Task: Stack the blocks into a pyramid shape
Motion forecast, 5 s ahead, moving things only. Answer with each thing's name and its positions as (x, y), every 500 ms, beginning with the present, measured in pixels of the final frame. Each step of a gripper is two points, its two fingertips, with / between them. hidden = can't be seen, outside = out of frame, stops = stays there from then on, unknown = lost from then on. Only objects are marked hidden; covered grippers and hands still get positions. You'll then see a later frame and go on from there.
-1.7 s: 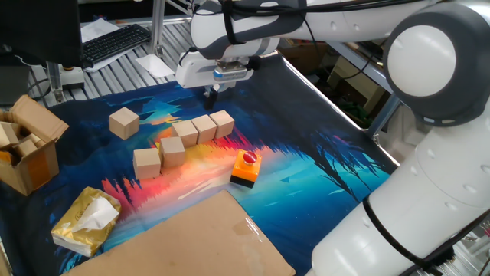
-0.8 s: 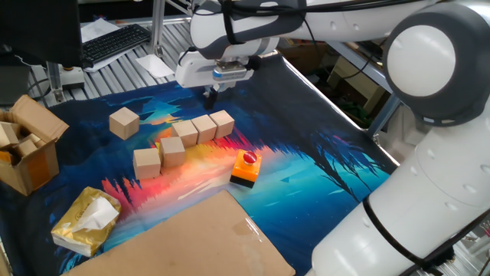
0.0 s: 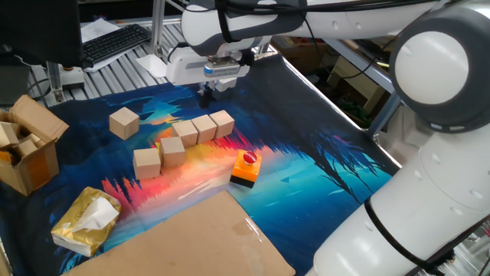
gripper: (205, 107)/(205, 107) (203, 105)/(203, 105) (202, 104)/(202, 104) (202, 105)/(202, 105) (201, 105)/(201, 105) (200, 105)/(200, 105) (200, 105)/(200, 105) (200, 106)/(200, 106) (190, 120)/(190, 120) (180, 133)/(180, 133) (179, 135)/(179, 135)

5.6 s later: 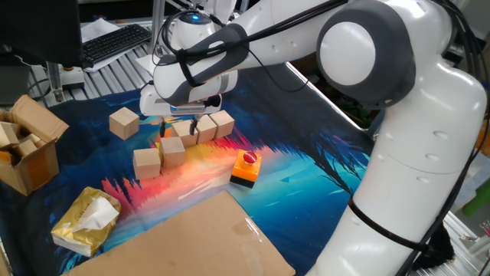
gripper: (179, 135)/(179, 135) (187, 134)/(168, 136) (190, 138)/(161, 141) (186, 145)/(157, 147) stops

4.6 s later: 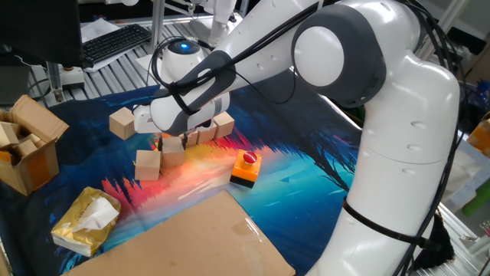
wooden cube block: (173, 152) (173, 152) (173, 151) (177, 136) (182, 119) (188, 105) (191, 100) (198, 100) (205, 100) stops
gripper: (186, 148)/(157, 150) (186, 148)/(157, 150) (181, 148)/(163, 149) (183, 138)/(164, 140) (187, 123)/(167, 124) (197, 100)/(179, 103) (201, 95)/(184, 98) (206, 95)/(190, 98) (212, 95)/(196, 99) stops

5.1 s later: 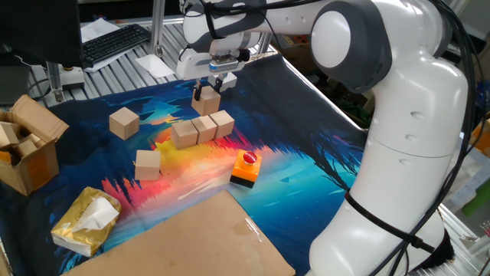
wooden cube block: (206, 100) (206, 100) (206, 101) (211, 100) (217, 107) (217, 109) stops
gripper: (214, 96)/(199, 100) (214, 96)/(199, 99) (215, 97)/(198, 99) (219, 96)/(204, 98) (225, 101)/(210, 104) (224, 105)/(210, 108) stops

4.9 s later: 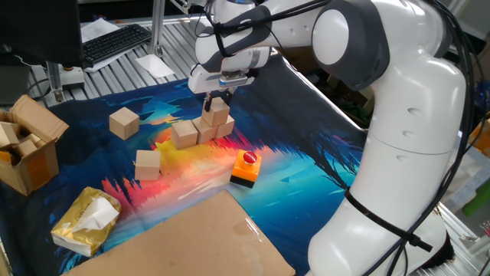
gripper: (223, 108)/(209, 111) (223, 108)/(209, 111) (223, 108)/(209, 111) (229, 104)/(206, 109) (231, 97)/(206, 101) (226, 102)/(198, 105) (221, 110)/(193, 112) stops

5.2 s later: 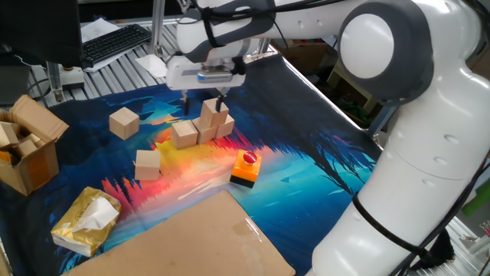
gripper: (216, 112)/(188, 115) (201, 119)/(170, 121) (186, 133)/(154, 133) (171, 152)/(137, 150) (166, 162)/(133, 159) stops

